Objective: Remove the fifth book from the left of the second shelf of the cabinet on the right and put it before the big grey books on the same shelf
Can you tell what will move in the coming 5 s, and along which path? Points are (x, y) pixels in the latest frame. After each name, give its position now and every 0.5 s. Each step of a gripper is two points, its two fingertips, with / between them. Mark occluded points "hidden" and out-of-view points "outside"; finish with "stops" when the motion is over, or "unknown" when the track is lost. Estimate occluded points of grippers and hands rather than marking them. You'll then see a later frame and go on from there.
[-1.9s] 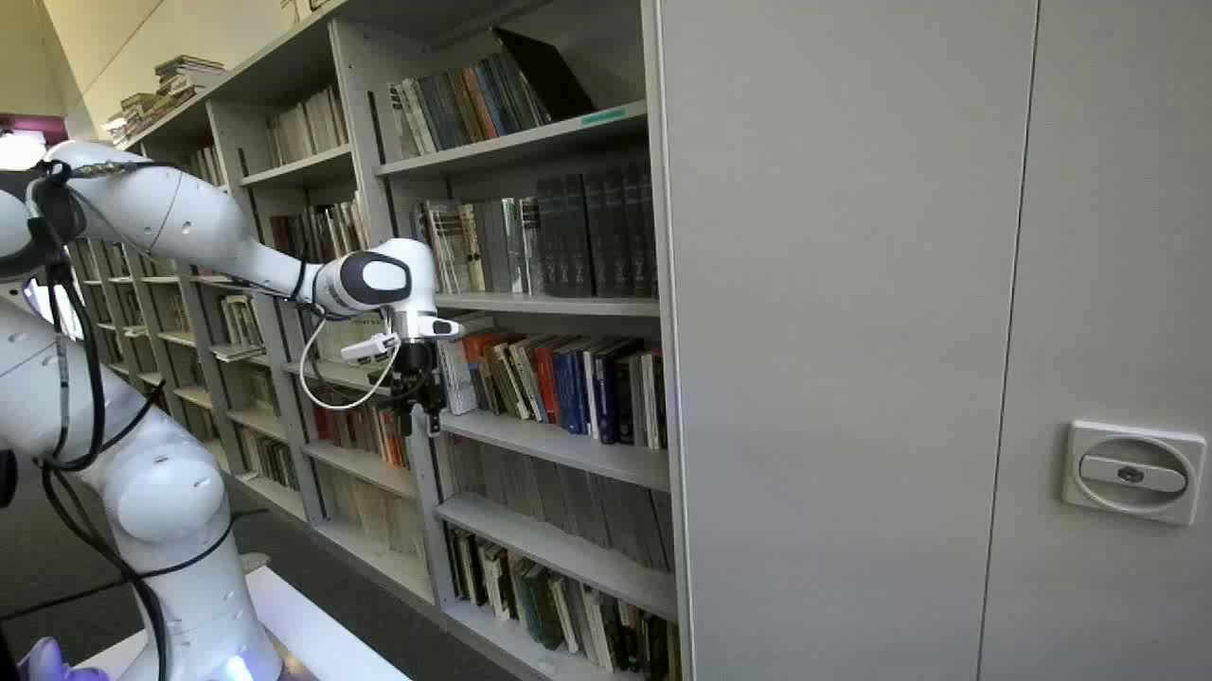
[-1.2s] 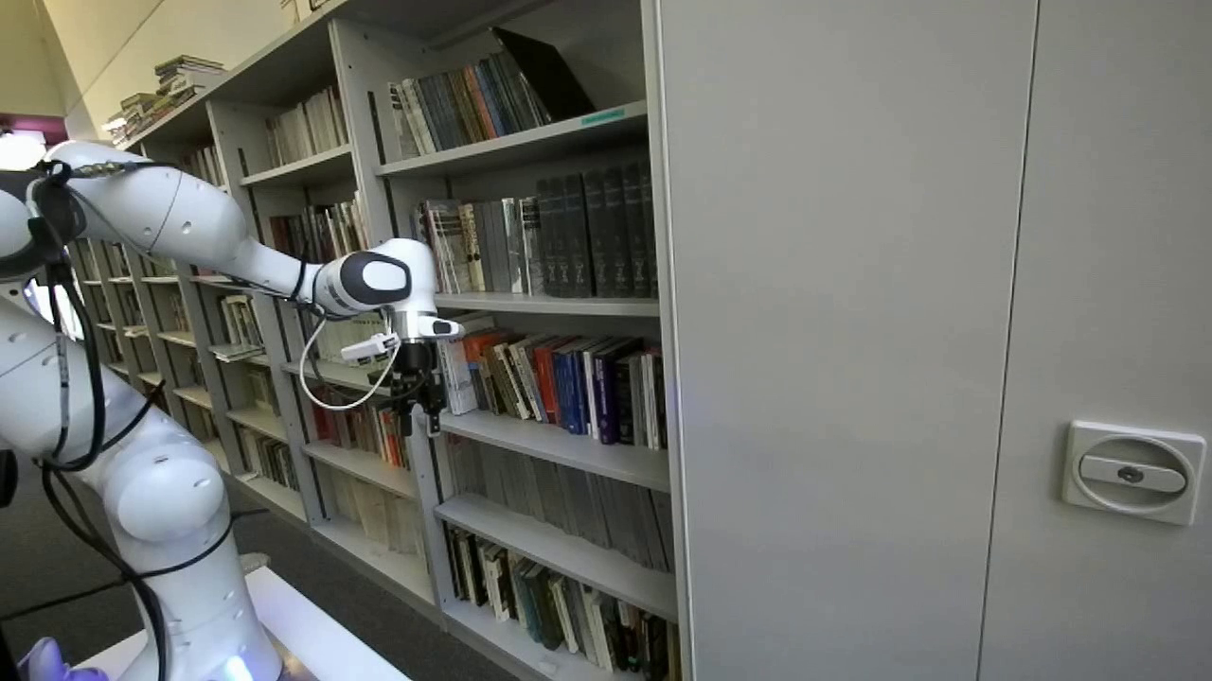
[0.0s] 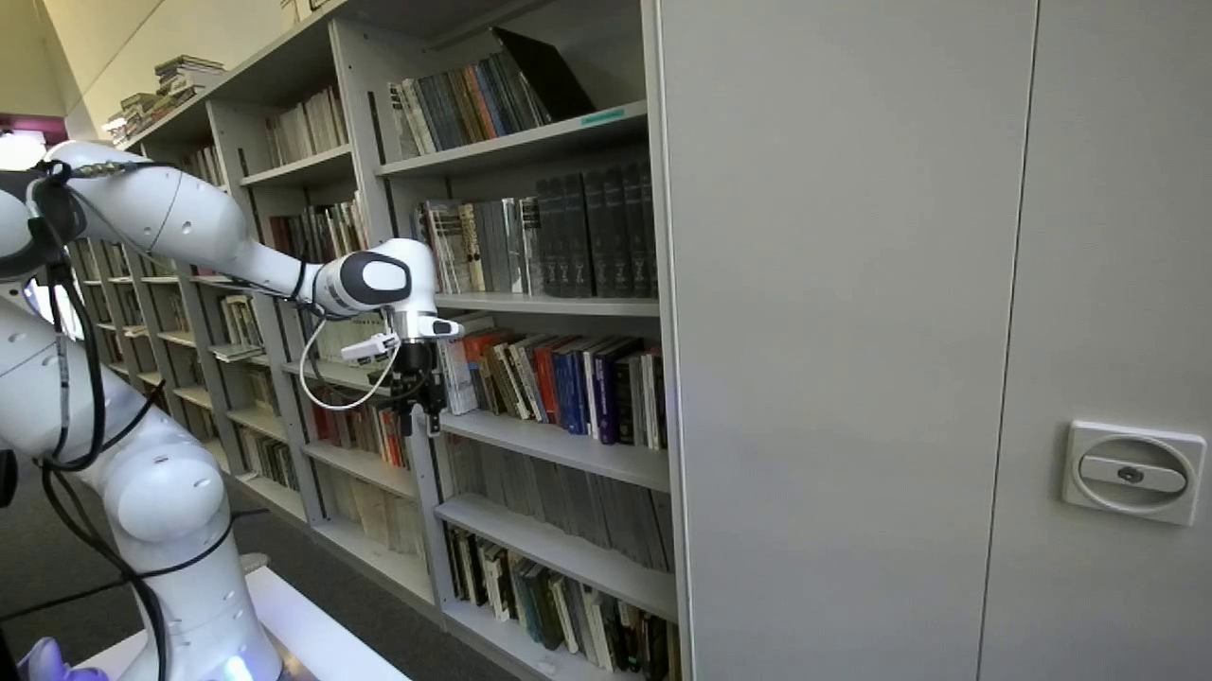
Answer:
gripper: (433, 434)/(408, 435) (434, 432)/(409, 433) (416, 395)/(389, 391) (398, 372)/(370, 369) (406, 364)/(377, 360) (397, 320)/(364, 318) (380, 311)/(344, 310) (382, 310)/(346, 310) (399, 281)/(365, 281) (401, 267)/(369, 267) (403, 269)/(371, 268)

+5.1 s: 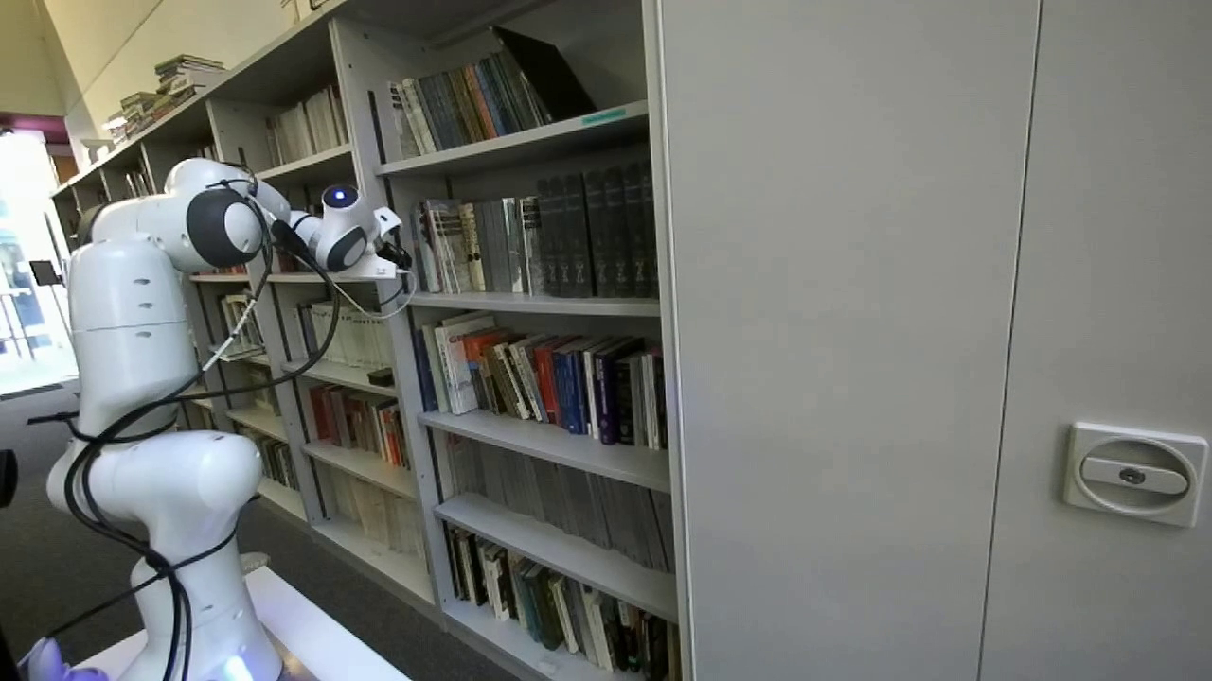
gripper: (406, 270)/(374, 270) (423, 259)/(393, 260) (443, 254)/(416, 255) (450, 249)/(426, 250) (453, 246)/(430, 247) (449, 249)/(428, 250) (447, 249)/(431, 250) (446, 249)/(435, 250) (444, 249)/(438, 249) (443, 249)/(438, 249) (445, 250)/(426, 251)

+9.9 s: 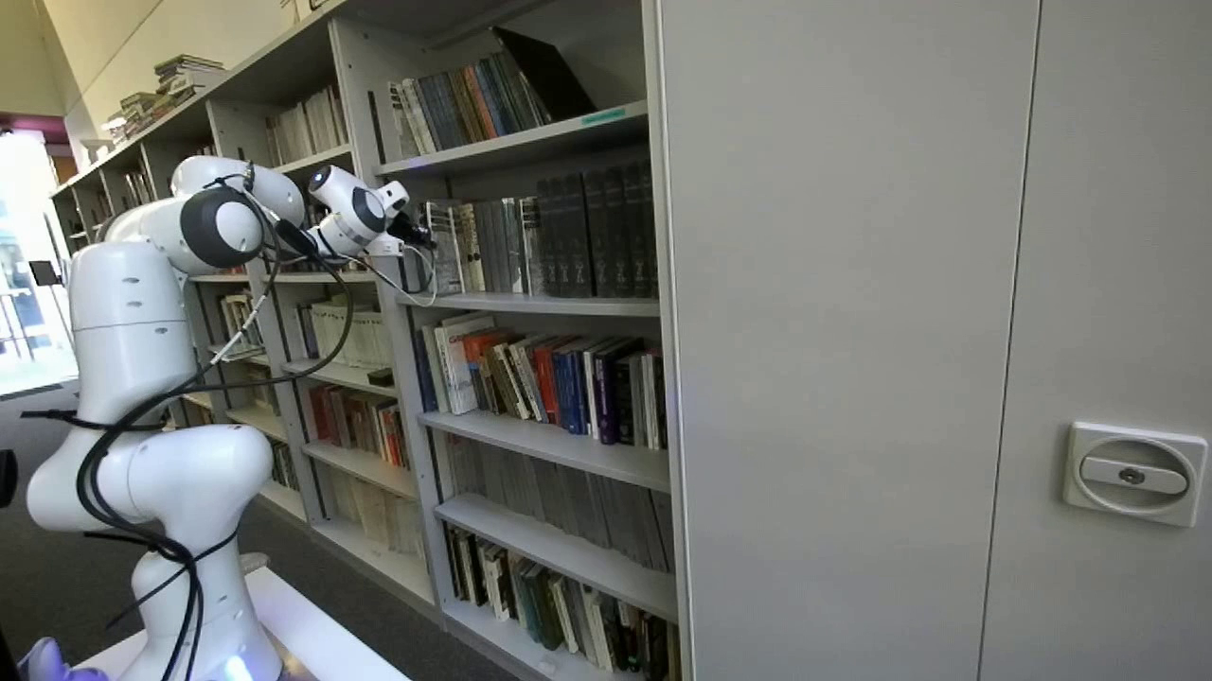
white book with dark stripes: (456, 246) (455, 246) (457, 245) (459, 245) (462, 244) (465, 241) (468, 238) (470, 237) (479, 240) (488, 237) (495, 228)
gripper: (435, 245)/(432, 246) (429, 246)/(427, 246) (431, 236)/(428, 236) (432, 239)/(430, 239) (435, 240)/(433, 240) (441, 242)/(440, 242) (436, 235)/(435, 235) (436, 235)/(435, 236) (446, 239)/(445, 239) (456, 235)/(456, 235) (464, 226)/(463, 227)

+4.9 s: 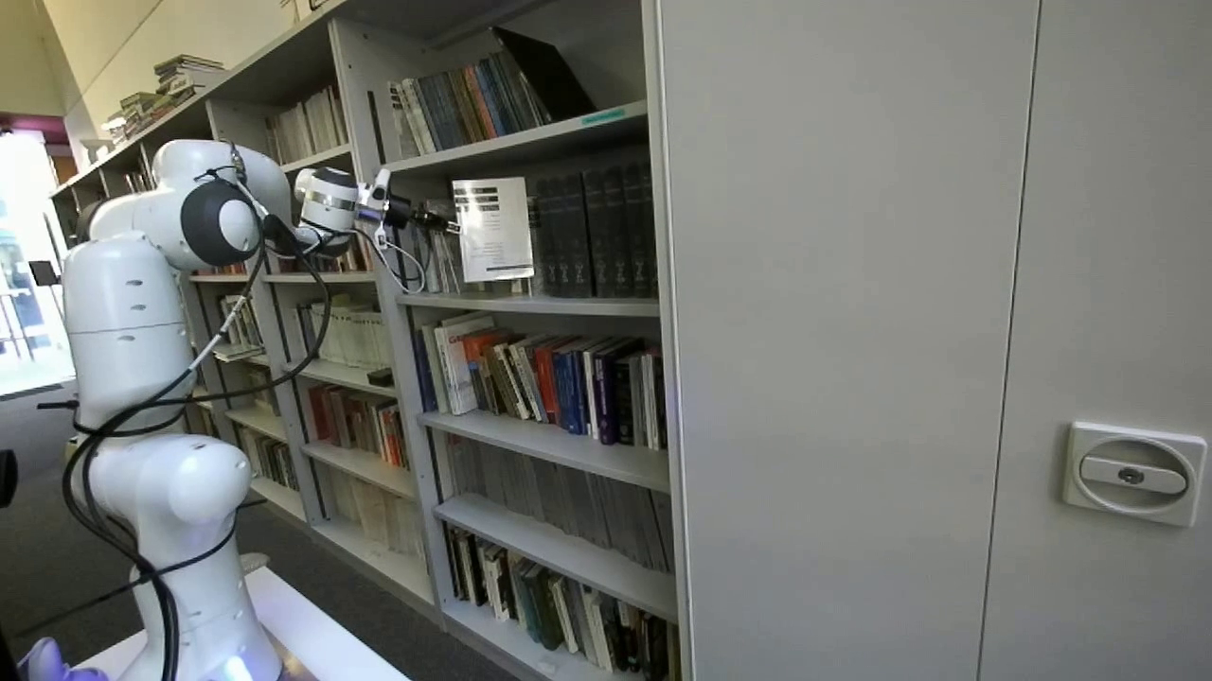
white book with dark stripes: (494, 229) (498, 225) (506, 231) (508, 237) (510, 244) (514, 247) (520, 245) (521, 244) (521, 244) (526, 244) (542, 244)
gripper: (462, 228)/(461, 229) (468, 225)/(467, 225) (475, 228)/(475, 228) (479, 232)/(479, 232) (481, 245)/(481, 246) (486, 246)/(486, 246) (495, 238)/(495, 239) (498, 236)/(498, 237) (498, 236)/(498, 237) (504, 239)/(504, 240) (528, 243)/(528, 244)

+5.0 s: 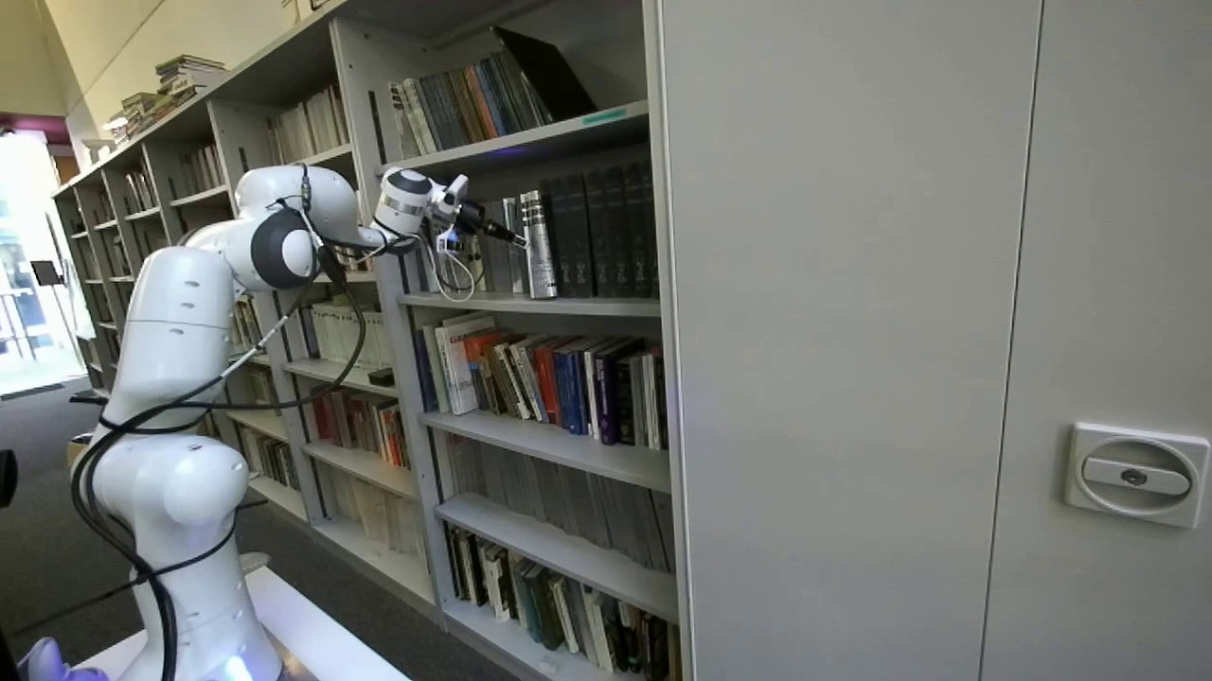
gripper: (528, 243)/(528, 244) (522, 243)/(522, 243) (526, 243)/(525, 243) (536, 243)/(536, 243) (540, 244)/(539, 243) (541, 245)/(539, 244) (538, 233)/(534, 234) (530, 216)/(529, 227) (510, 233)/(504, 248) (484, 264)/(472, 278) (464, 278)/(450, 289)

